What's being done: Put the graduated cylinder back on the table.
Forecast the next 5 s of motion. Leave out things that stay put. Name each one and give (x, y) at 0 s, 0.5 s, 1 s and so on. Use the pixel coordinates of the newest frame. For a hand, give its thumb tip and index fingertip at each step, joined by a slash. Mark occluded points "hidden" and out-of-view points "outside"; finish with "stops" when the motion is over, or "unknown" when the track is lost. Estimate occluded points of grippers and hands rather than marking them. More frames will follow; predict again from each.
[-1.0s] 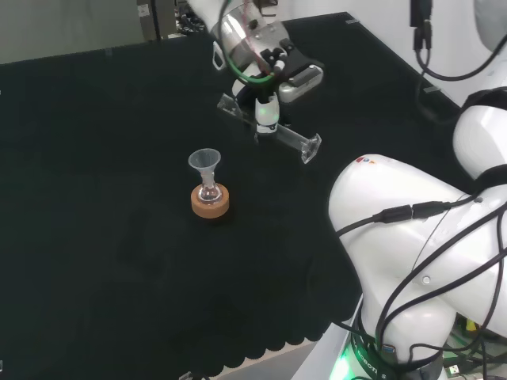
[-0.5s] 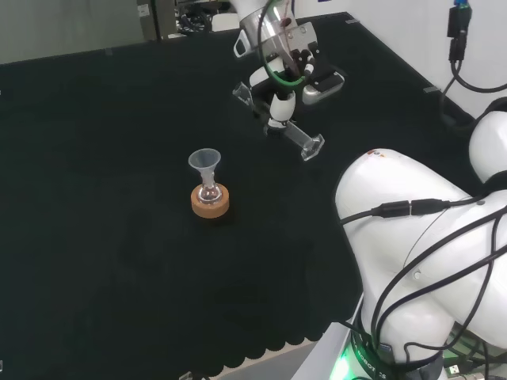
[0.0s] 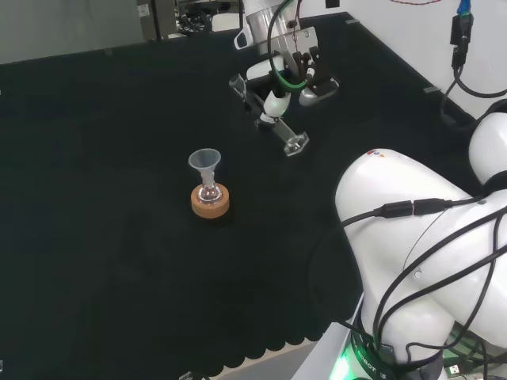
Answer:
clear graduated cylinder: (266, 114) (253, 115) (239, 115) (227, 116) (219, 120) (223, 116) (223, 116) (225, 119) (224, 121) (227, 121) (230, 120)
white robot hand: (262, 127)/(249, 104) (248, 126)/(237, 104) (233, 125)/(225, 103) (220, 125)/(214, 103) (212, 128)/(208, 106) (215, 123)/(212, 103) (215, 124)/(211, 104) (217, 128)/(213, 107) (217, 131)/(212, 109) (220, 130)/(212, 108) (223, 130)/(212, 108)

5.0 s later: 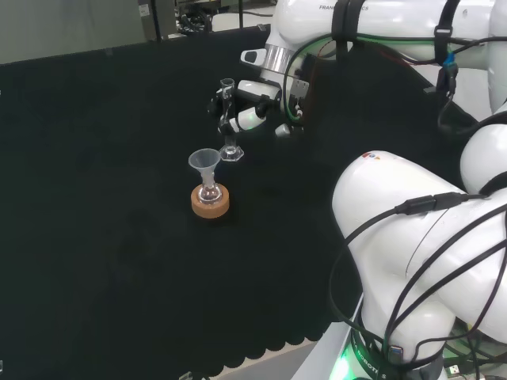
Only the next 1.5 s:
white robot hand: (223, 130)/(212, 108) (222, 123)/(211, 93) (243, 106)/(237, 73) (257, 95)/(255, 59)

